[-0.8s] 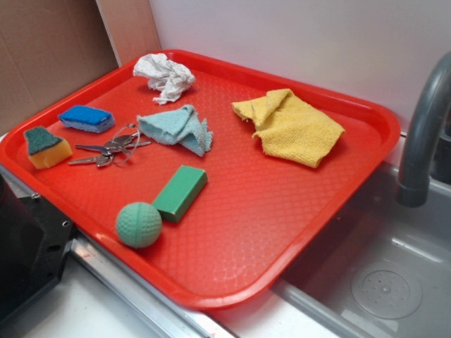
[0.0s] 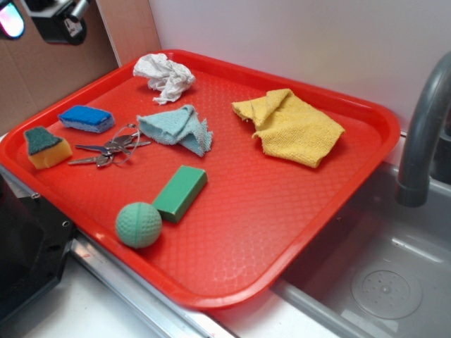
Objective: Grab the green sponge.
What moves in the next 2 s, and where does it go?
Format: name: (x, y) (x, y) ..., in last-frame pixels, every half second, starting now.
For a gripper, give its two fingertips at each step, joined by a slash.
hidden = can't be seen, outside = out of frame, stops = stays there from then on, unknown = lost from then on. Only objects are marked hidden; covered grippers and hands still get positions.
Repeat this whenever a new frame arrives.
green and yellow sponge: (47, 148) (47, 148) (47, 148) (55, 145) (48, 137)
robot's right gripper: (11, 28)/(62, 31) (5, 84)/(62, 69) (12, 120)/(64, 104) (34, 147)/(83, 134) (41, 134)/(75, 127)

